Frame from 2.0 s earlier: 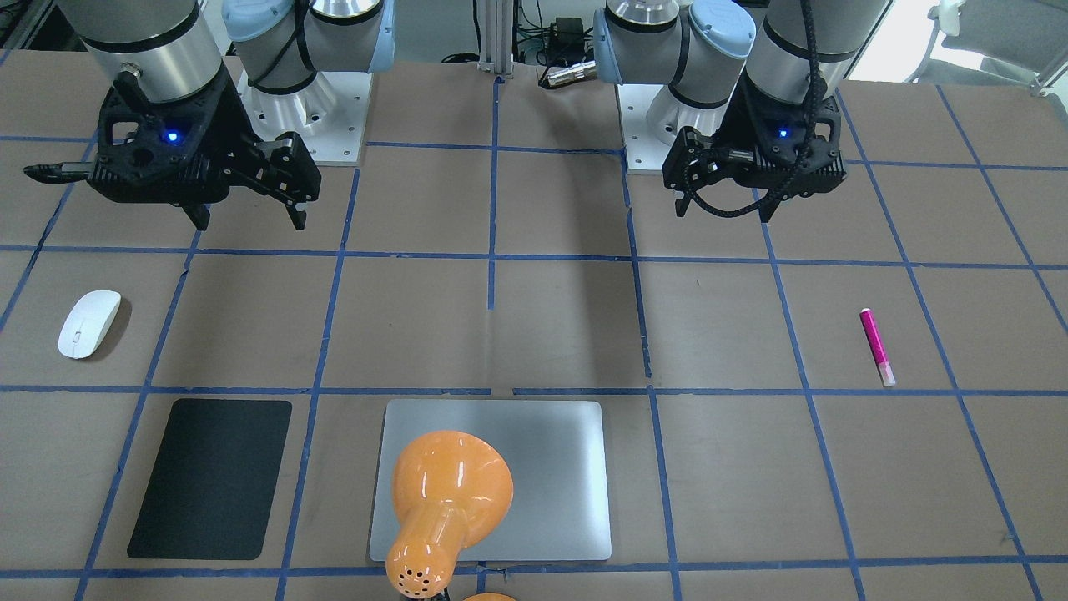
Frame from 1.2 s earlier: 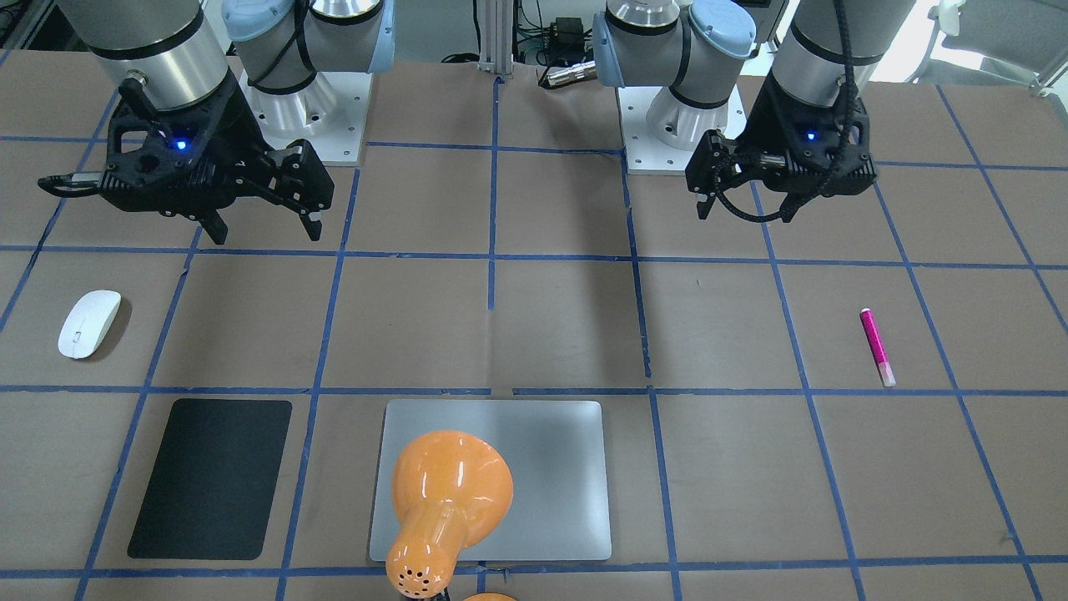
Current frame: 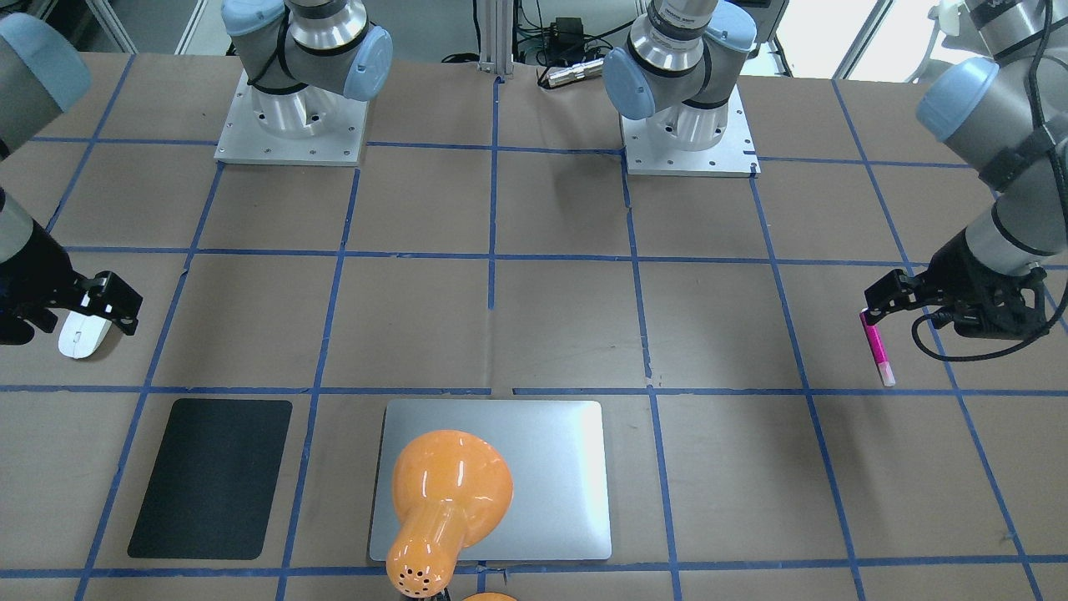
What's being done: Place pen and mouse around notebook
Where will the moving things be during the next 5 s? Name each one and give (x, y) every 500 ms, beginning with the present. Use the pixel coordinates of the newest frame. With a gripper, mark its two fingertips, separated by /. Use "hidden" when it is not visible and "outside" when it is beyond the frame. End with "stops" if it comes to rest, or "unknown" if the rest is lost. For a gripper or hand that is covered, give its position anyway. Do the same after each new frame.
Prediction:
white computer mouse: (88, 324) (88, 324) (88, 324) (87, 325) (83, 327) (80, 329) (129, 397) (182, 469) (194, 476) (206, 482) (214, 486)
pink pen: (876, 347) (876, 347) (876, 347) (876, 347) (876, 347) (876, 347) (884, 352) (891, 358) (819, 372) (747, 386) (661, 388)
robot's left gripper: (929, 324)/(868, 321) (945, 347)/(887, 344) (916, 355)/(861, 351) (897, 358)/(863, 355) (895, 355)/(870, 354) (888, 357)/(868, 356) (891, 358)/(881, 358) (893, 370)/(883, 370) (850, 397)/(839, 399) (781, 405)/(772, 409) (672, 397)/(665, 404)
robot's right gripper: (133, 329)/(58, 326) (90, 347)/(24, 343) (112, 330)/(49, 325) (116, 326)/(54, 322) (128, 320)/(69, 317) (116, 322)/(76, 321) (104, 363)/(60, 363) (217, 457)/(174, 460) (231, 495)/(187, 498) (239, 475)/(197, 476) (247, 476)/(183, 477)

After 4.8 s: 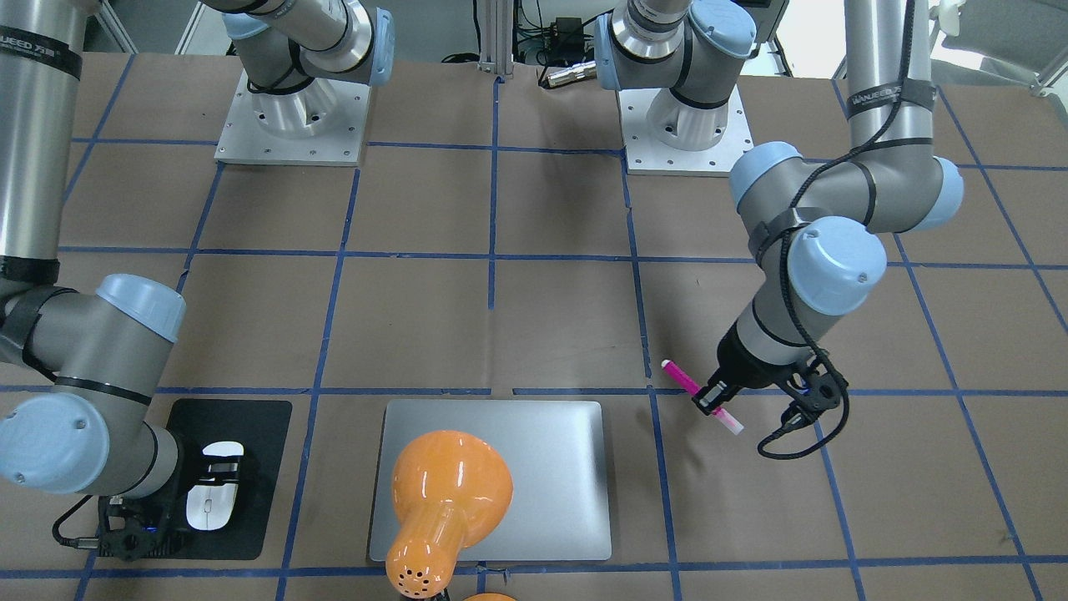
pink pen: (701, 396) (587, 374) (517, 349) (497, 342) stops
robot's left gripper: (712, 402)/(705, 409) (601, 379)/(595, 388) (524, 349)/(519, 358) (506, 341)/(503, 350) (505, 336)/(503, 345) (505, 336)/(503, 346) (506, 330)/(500, 353) (539, 325)/(507, 368) (618, 353)/(564, 375) (706, 339)/(640, 345) (776, 269)/(702, 269)
robot's right gripper: (247, 474)/(192, 476) (235, 482)/(163, 484) (276, 430)/(191, 435) (297, 291)/(204, 299) (310, 262)/(227, 267) (305, 267)/(222, 270) stops

